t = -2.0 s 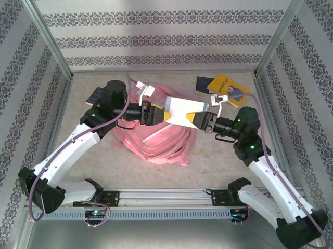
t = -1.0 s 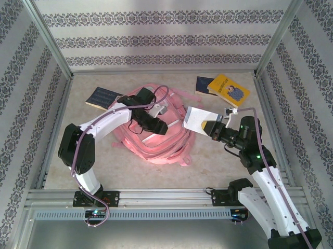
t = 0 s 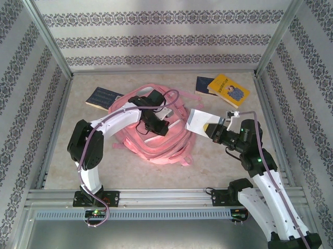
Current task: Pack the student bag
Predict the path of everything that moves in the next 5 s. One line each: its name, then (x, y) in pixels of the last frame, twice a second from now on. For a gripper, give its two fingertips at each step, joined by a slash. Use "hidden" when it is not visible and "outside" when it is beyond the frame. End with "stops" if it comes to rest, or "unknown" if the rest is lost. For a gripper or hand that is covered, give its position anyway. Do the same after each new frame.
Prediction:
pink backpack: (153, 124) (157, 126) (161, 128) (164, 129) (165, 128) (167, 130) (168, 132) (166, 132) stops
white notebook: (205, 123) (205, 128) (186, 130) (174, 126) (174, 127) (178, 127) (182, 127) hidden hidden hidden hidden
robot's left gripper: (165, 134)/(166, 135) (156, 106)/(156, 106) (165, 105)/(165, 105) (167, 105)/(167, 105) (165, 102)/(165, 102) (165, 101)/(165, 101) (174, 115)/(174, 115) (179, 125)/(183, 126) (150, 99)/(160, 99) (107, 102)/(118, 93) (102, 107)/(110, 97)
robot's right gripper: (204, 126)/(206, 127) (212, 128)/(213, 129) (185, 132)/(187, 133) (172, 120)/(173, 122) (158, 107)/(163, 116) (172, 109)/(181, 118) (221, 115)/(232, 123) (212, 119)/(226, 125) (205, 116)/(219, 120) (193, 118)/(207, 121) (183, 119)/(197, 120)

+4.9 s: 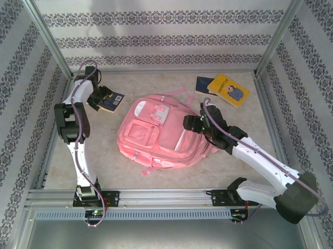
pink backpack: (164, 132) (164, 132) (164, 132) (164, 132) (165, 132) (188, 125) (199, 122) stops
dark blue book with barcode: (105, 100) (106, 101) (105, 110) (100, 133) (100, 142) (115, 138) (125, 137) (132, 139) (130, 140) (127, 142) (127, 142)
robot's left gripper: (100, 108)/(109, 97) (107, 105)/(114, 96) (108, 115)/(114, 106) (98, 146)/(103, 136) (98, 150)/(104, 141) (108, 147)/(116, 139) (127, 147)/(137, 142) (113, 148)/(124, 140) (114, 152)/(122, 143) (115, 152)/(120, 147) (115, 151)/(119, 148)
robot's right gripper: (187, 120)/(201, 121) (168, 117)/(182, 117) (147, 112)/(159, 111) (117, 113)/(127, 115) (111, 131)/(120, 133) (141, 117)/(149, 118) (140, 117)/(149, 117) (132, 126)/(142, 126) (132, 134)/(142, 133) (129, 137)/(136, 137) (124, 141)/(129, 143)

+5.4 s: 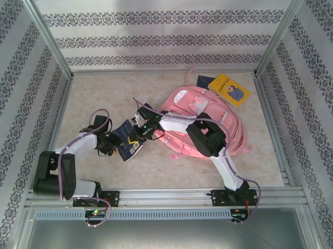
dark blue book with barcode: (127, 140) (135, 126) (141, 121) (146, 123) (149, 124) (147, 122) (139, 117) (160, 106) (188, 95) (229, 107) (254, 113)
robot's left gripper: (116, 150)/(121, 144) (117, 128)/(128, 120) (133, 113)/(136, 110) (147, 121)/(147, 122) (150, 123)/(150, 123) (150, 123)/(150, 123) (139, 115)/(139, 115) (135, 112)/(135, 111) (143, 109)/(150, 107) (196, 115)/(206, 117) (214, 127)/(223, 128)
robot's right gripper: (130, 142)/(132, 142) (138, 125)/(139, 125) (145, 126)/(145, 126) (151, 131)/(151, 130) (153, 133)/(153, 132) (152, 134)/(155, 131) (156, 126)/(159, 124) (145, 120)/(145, 120) (190, 105)/(190, 105) (246, 117)/(247, 119) (252, 119)/(253, 120)

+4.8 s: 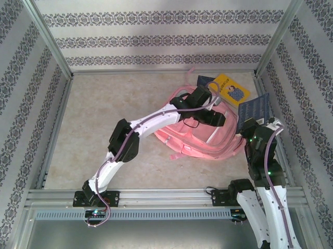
pink backpack: (200, 122) (200, 122) (200, 122) (200, 122) (200, 122) (198, 123) (188, 124) (175, 123) (174, 123) (172, 121) (163, 114)
dark blue book with barcode: (253, 114) (253, 113) (250, 113) (247, 113) (243, 114) (242, 114) (245, 111) (230, 120) (204, 131) (180, 123) (163, 109)
robot's left gripper: (214, 121)/(223, 123) (218, 127)/(223, 127) (216, 129)/(221, 131) (214, 130)/(220, 132) (217, 129)/(222, 131) (220, 130)/(220, 130) (190, 104)/(190, 104) (171, 98)/(171, 98) (172, 94)/(172, 94) (171, 95)/(172, 94) (169, 87)/(169, 87)
robot's right gripper: (251, 120)/(252, 121) (251, 119)/(252, 120) (247, 118)/(249, 120) (245, 118)/(246, 120) (241, 119)/(242, 120) (239, 119)/(241, 121) (244, 116)/(246, 117) (229, 126)/(230, 127) (207, 137)/(208, 139) (184, 123)/(184, 124) (164, 108)/(166, 111)

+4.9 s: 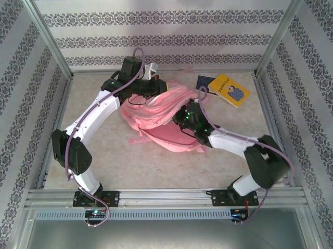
pink backpack: (165, 115) (150, 108) (147, 107) (147, 107) (147, 107) (147, 107) (147, 107) (147, 107) (144, 107) (142, 106) (140, 105)
dark blue book with barcode: (164, 109) (151, 107) hidden hidden hidden hidden hidden hidden hidden hidden hidden
yellow illustrated book: (229, 90) (229, 90) (229, 90) (229, 90) (228, 95) (220, 112) (206, 133) (206, 133) (201, 134) (196, 135) (191, 136)
robot's left gripper: (169, 90)/(169, 89) (155, 83)/(156, 83) (146, 94)/(146, 94) (154, 118)/(155, 118) (155, 117)/(155, 117) (153, 113)/(153, 113) (167, 118)/(167, 118) (191, 136)/(194, 136) (190, 133)/(197, 133) (183, 133)/(191, 134) (179, 133)/(187, 134)
robot's right gripper: (168, 110)/(169, 111) (156, 107)/(163, 114) (183, 107)/(191, 111) (213, 75)/(223, 80) (226, 86)/(233, 94) (216, 109)/(222, 116) (217, 106)/(227, 114) (209, 121)/(218, 127) (205, 125)/(214, 131) (201, 128)/(210, 134) (201, 130)/(210, 136)

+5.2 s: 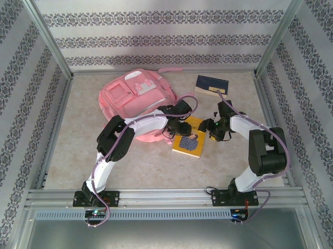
yellow illustrated book: (190, 136) (189, 136) (189, 136) (188, 135) (191, 132) (194, 126) (179, 122) (172, 122) (163, 109) (160, 98) (186, 109)
robot's left gripper: (178, 133)/(187, 134) (172, 129)/(181, 130) (176, 134)/(183, 134) (176, 133)/(181, 134) (179, 133)/(181, 133) (173, 130)/(180, 130) (162, 119)/(171, 118) (165, 121)/(165, 122) (157, 111)/(157, 111) (152, 100)/(152, 99) (151, 102)/(158, 99)
robot's right gripper: (200, 131)/(209, 137) (199, 132)/(208, 137) (196, 131)/(204, 137) (195, 130)/(202, 137) (190, 129)/(196, 135) (194, 127)/(196, 128) (180, 117)/(181, 117) (176, 125)/(176, 125) (174, 128)/(178, 125) (166, 111)/(168, 111) (181, 110)/(182, 111)

